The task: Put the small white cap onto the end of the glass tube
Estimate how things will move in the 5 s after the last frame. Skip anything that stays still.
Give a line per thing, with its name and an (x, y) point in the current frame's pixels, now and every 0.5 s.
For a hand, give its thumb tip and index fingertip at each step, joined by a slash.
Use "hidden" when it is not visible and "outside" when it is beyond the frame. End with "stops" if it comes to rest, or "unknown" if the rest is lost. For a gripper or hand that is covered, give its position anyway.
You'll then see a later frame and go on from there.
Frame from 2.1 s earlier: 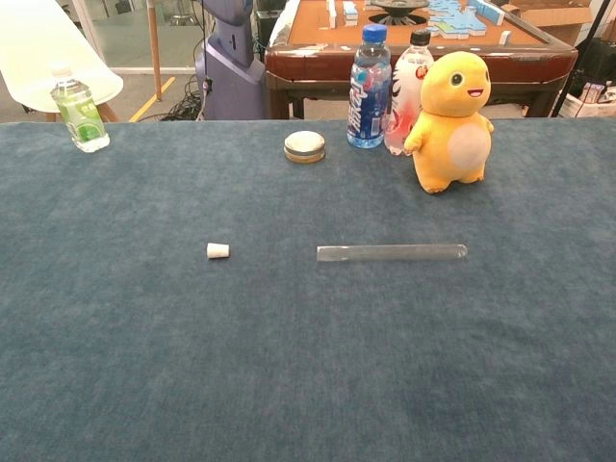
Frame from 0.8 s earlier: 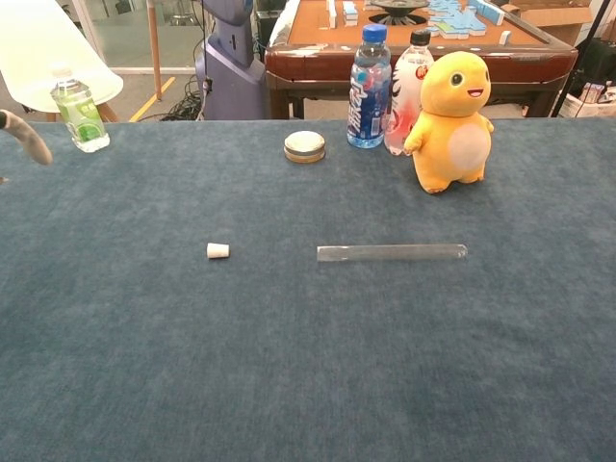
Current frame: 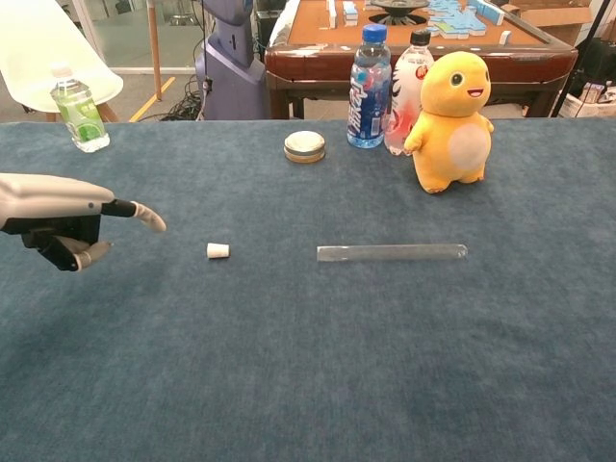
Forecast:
small white cap: (218, 250) (218, 250) (218, 250) (218, 250) (224, 250) (236, 247) stops
left robot hand: (112, 244)/(164, 229) (137, 258)/(186, 244) (145, 262)/(191, 250) (160, 265)/(204, 254) (171, 260)/(213, 251) (185, 254)/(228, 244) (189, 244)/(235, 223) (200, 241)/(240, 212) (222, 251)/(243, 229) (237, 252)/(253, 235) (239, 252)/(251, 238)

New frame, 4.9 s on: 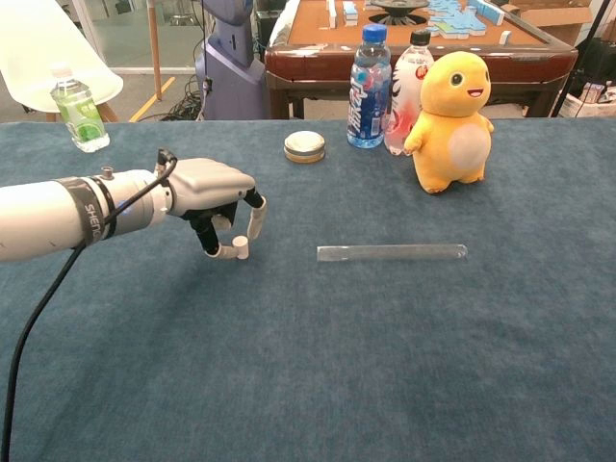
small white cap: (241, 247) (241, 247) (242, 245) (238, 231) (204, 209) (181, 209) (187, 218) (186, 223) (187, 226) (186, 220) (170, 141)
clear glass test tube: (392, 252) (392, 252) (392, 252) (392, 252) (392, 252) (392, 252) (392, 252) (392, 252) (393, 254) (387, 251) (342, 206)
left robot hand: (239, 252)/(251, 238) (240, 251)/(249, 239) (241, 249)/(247, 239) (238, 234)/(244, 221) (202, 211)/(209, 199) (179, 212)/(187, 198) (185, 220)/(192, 207) (183, 226)/(191, 214) (185, 228)/(192, 216) (183, 223)/(191, 211) (166, 142)/(172, 129)
right robot hand: outside outside outside outside (533, 193)/(505, 167) (415, 218)/(404, 201) (391, 242)/(384, 222) (386, 257)/(383, 242) (382, 263)/(383, 248) (375, 260)/(378, 248) (331, 213)/(337, 203)

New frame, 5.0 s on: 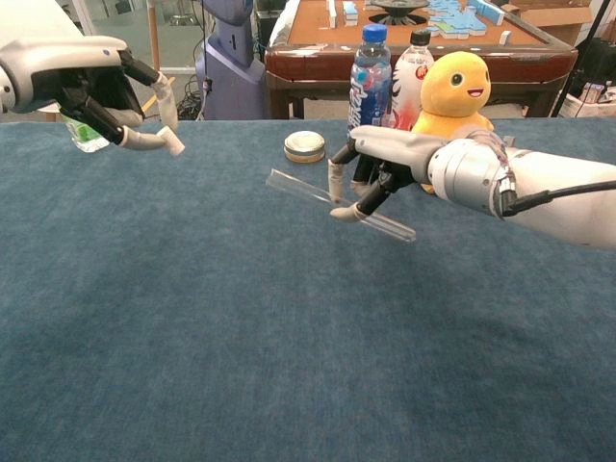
small white cap: (170, 141) (166, 92) (183, 90) (196, 100) (199, 104) (198, 105) (195, 122) (233, 165) (270, 202) (284, 212) (284, 222)
clear glass test tube: (342, 206) (302, 181) (281, 174) (273, 171) (272, 170) (269, 170) (273, 175) (318, 188) (352, 212) (359, 228) (358, 237)
left robot hand: (166, 142)/(172, 129) (161, 92)/(167, 79) (176, 89)/(183, 79) (189, 99)/(196, 89) (195, 104)/(201, 93) (199, 108)/(203, 97) (202, 117)/(221, 95) (187, 126)/(213, 72) (169, 143)/(197, 75) (161, 156)/(190, 86) (142, 152)/(171, 83)
right robot hand: (331, 213)/(337, 203) (293, 188)/(300, 177) (273, 180)/(281, 169) (264, 178)/(273, 167) (261, 177)/(271, 166) (255, 173)/(265, 165) (257, 178)/(266, 168) (300, 195)/(306, 183) (333, 219)/(338, 207) (341, 232)/(341, 220) (351, 215)/(343, 189)

